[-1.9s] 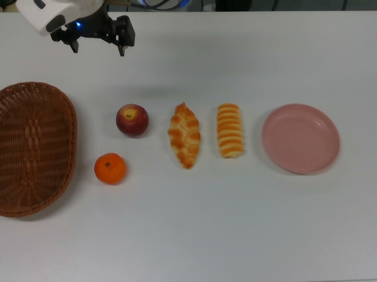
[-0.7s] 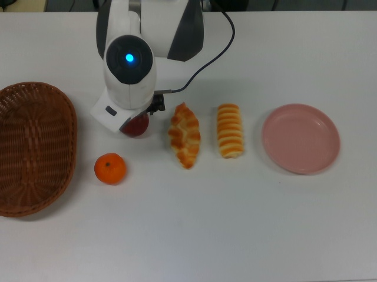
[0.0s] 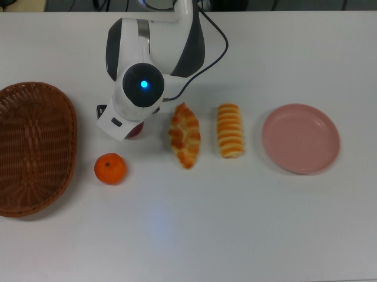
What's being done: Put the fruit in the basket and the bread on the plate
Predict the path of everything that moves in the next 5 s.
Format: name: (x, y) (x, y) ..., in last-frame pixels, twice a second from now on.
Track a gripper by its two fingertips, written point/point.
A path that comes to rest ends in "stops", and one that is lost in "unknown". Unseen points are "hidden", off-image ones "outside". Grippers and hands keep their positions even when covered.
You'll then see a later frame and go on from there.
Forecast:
red apple: (128, 122) (82, 119) (28, 147) (20, 161) stops
pointed braided bread: (184, 135) (184, 135) (184, 135) (184, 135) (184, 135) (184, 135) (184, 135) (182, 135) (186, 136) (231, 132) (312, 133)
gripper: (110, 116)/(140, 113) (79, 110)/(114, 111) outside/(35, 142) (7, 152)/(42, 159) outside/(38, 153) (118, 128)/(155, 126) (172, 127)/(203, 119) (173, 130)/(195, 124) (181, 129)/(189, 128) (225, 122)/(232, 121) (309, 125)/(315, 123)

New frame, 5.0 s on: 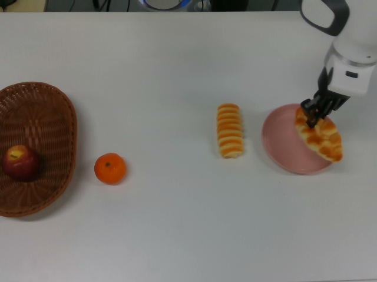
red apple: (21, 163) (21, 163) (21, 163) (21, 163) (21, 163) (21, 163) (21, 163) (21, 163) (21, 163) (23, 161) (37, 152)
pointed braided bread: (318, 133) (309, 133) stops
orange: (110, 169) (110, 169) (110, 169) (110, 169) (110, 169) (105, 167) (106, 168) (89, 162) (40, 146) (9, 131) (8, 130)
gripper: (311, 125)/(317, 122) (300, 122)/(313, 117) (256, 111)/(292, 107) (119, 126)/(159, 134) (88, 156)/(124, 165) (80, 159)/(116, 167) (90, 162)/(124, 169) (89, 163)/(119, 170) (9, 133)/(42, 145) outside/(23, 131) outside/(25, 130)

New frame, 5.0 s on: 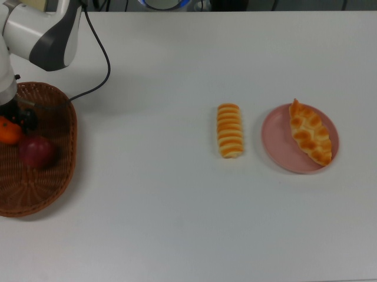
red apple: (37, 152) (50, 154) (28, 147) (42, 146) (37, 147) (37, 147) (34, 147) stops
striped bread roll: (230, 131) (230, 131) (230, 131) (230, 131) (230, 131) (229, 131) (231, 129) (248, 124) (272, 129) (282, 132) (282, 132)
gripper: outside/(25, 130) (5, 129)/(43, 140) (114, 158)/(153, 158) (198, 130)/(232, 125) (222, 115)/(252, 107) (219, 116)/(237, 111) (225, 115)/(228, 114) (234, 113)/(238, 112) (281, 100)/(284, 99) (275, 115)/(293, 109) (237, 75)/(273, 73)

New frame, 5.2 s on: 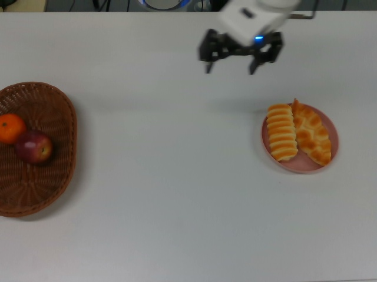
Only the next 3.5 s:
gripper: (206, 70)/(246, 72) (115, 60)/(157, 69) (90, 57)/(131, 68) (90, 56)/(131, 62) (81, 55)/(122, 61) (80, 55)/(121, 61) stops

